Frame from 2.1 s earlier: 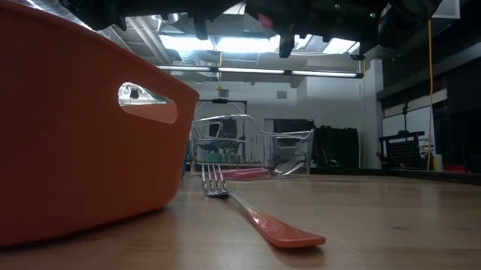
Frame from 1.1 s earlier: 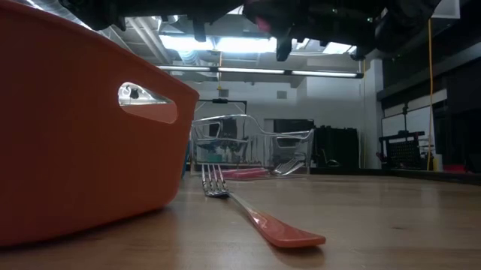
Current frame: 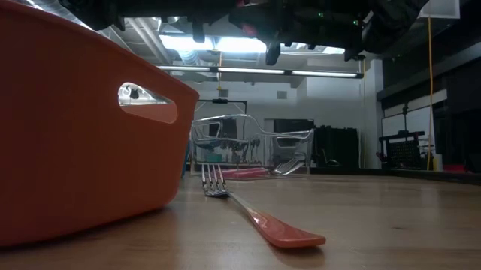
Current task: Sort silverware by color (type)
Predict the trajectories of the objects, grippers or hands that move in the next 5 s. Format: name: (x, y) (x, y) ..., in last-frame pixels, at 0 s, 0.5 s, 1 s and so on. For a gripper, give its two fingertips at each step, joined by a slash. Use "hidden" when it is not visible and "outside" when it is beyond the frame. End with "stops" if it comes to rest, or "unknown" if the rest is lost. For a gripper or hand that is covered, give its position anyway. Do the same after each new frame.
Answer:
pink-handled fork: (245, 17) (246, 15) (248, 32) (246, 78) (249, 121) (244, 130) (240, 137) (240, 140) (240, 150) (238, 161) (236, 167)
robot's left gripper: (248, 3)/(249, 0) (248, 4)/(249, 1) (256, 30)/(257, 29) (256, 80)/(257, 79) (259, 137)/(260, 137) (246, 149)/(247, 149) (242, 151)/(243, 151) (242, 157)/(244, 157) stops
robot's right gripper: (230, 16)/(230, 17) (233, 9)/(231, 20) (287, 28)/(283, 40) (306, 42)/(304, 52) (302, 62)/(301, 71) (302, 68)/(301, 77) stops

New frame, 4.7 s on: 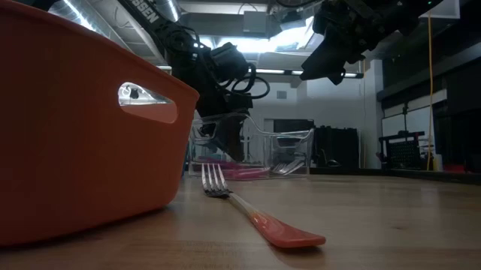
orange-handled fork: (254, 213) (254, 213) (254, 213) (254, 213) (254, 213) (254, 213) (254, 213) (257, 213) (257, 211) (240, 207) (237, 206)
robot's left gripper: (240, 161)/(244, 162) (242, 146)/(245, 146) (236, 78)/(240, 74) (210, 42)/(213, 36) (207, 28)/(209, 20) (206, 24)/(209, 15) stops
robot's right gripper: (303, 69)/(301, 78) (303, 70)/(302, 78) (299, 48)/(295, 57) outside (279, 11)/(253, 12) (249, 144)/(223, 131) (241, 182)/(215, 168) (246, 203)/(220, 190) (258, 208)/(236, 201) (259, 208)/(244, 202) (261, 209)/(245, 203)

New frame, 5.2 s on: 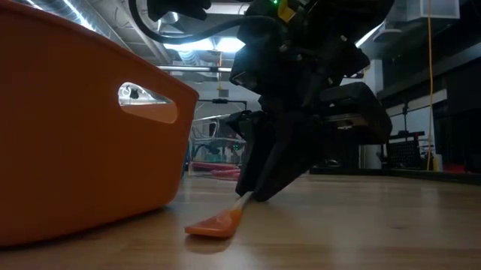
orange-handled fork: (237, 206) (206, 200) (202, 197) (201, 197) (201, 196) (202, 196) (203, 195) (206, 185) (219, 134) (233, 82) (193, 86)
orange plastic basket: (86, 132) (75, 135) (66, 138) stops
robot's left gripper: (207, 24)/(209, 15) (207, 24)/(209, 15) (206, 25)/(208, 16) (192, 9)/outside (181, 7)/outside (181, 8)/outside outside outside (120, 38)/(119, 32) (110, 71)/(110, 66) (112, 69)/(112, 64)
robot's right gripper: (266, 212)/(250, 207) (261, 211)/(258, 210) (260, 211)/(260, 211) (261, 211)/(254, 209) (251, 205)/(243, 202) (247, 202)/(239, 199) (247, 202)/(245, 202) (248, 195)/(248, 195) (251, 125)/(250, 125) (232, 78)/(232, 78) (191, 63)/(191, 63)

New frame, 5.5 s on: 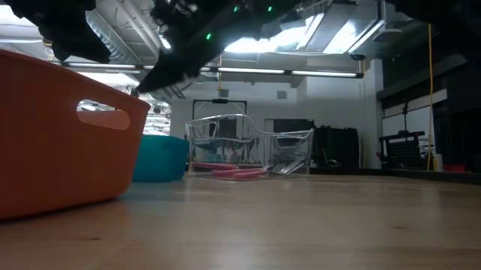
orange-handled fork: (154, 91) (155, 133) (160, 138) (162, 140) hidden hidden hidden hidden hidden hidden hidden
robot's left gripper: (112, 69)/(112, 63) (112, 69)/(112, 63) (112, 69)/(112, 64) (112, 69)/(112, 64) (112, 69)/(112, 64) (112, 69)/(112, 64) (112, 69)/(112, 64) (112, 68)/(113, 63) (128, 47)/(128, 41) (139, 16)/(138, 10) (129, 5)/outside
robot's right gripper: (145, 87)/(145, 87) (139, 126)/(139, 126) (147, 134)/(147, 134) (148, 134)/(148, 134) (147, 134)/(148, 134) (144, 132)/(147, 131) (144, 132)/(147, 131) (165, 88)/(165, 88) (217, 5)/(217, 5) outside outside

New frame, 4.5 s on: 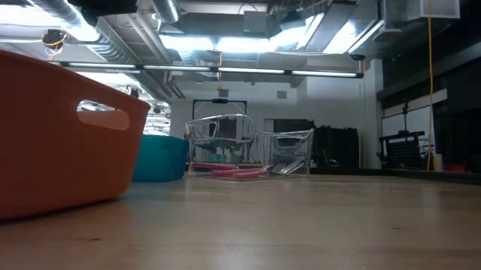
robot's left gripper: (139, 16)/(138, 10) (129, 5)/outside (126, 6)/outside (138, 35)/(137, 29) (142, 43)/(142, 38) (143, 45)/(143, 42) (136, 44)/(136, 40) (128, 59)/(127, 54) (129, 67)/(128, 63) (131, 76)/(130, 72) (133, 83)/(131, 81)
robot's right gripper: outside outside outside (359, 19)/(359, 19) (362, 49)/(362, 49) (371, 58)/(371, 58) (378, 52)/(378, 52) (388, 46)/(388, 46) (388, 47)/(388, 47) (388, 57)/(388, 57) (385, 75)/(385, 75)

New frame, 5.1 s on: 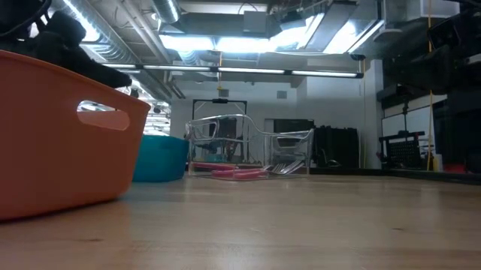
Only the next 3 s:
robot's left gripper: (133, 87)/(131, 85) (133, 93)/(131, 91) (132, 78)/(130, 76) (130, 72)/(128, 70) stops

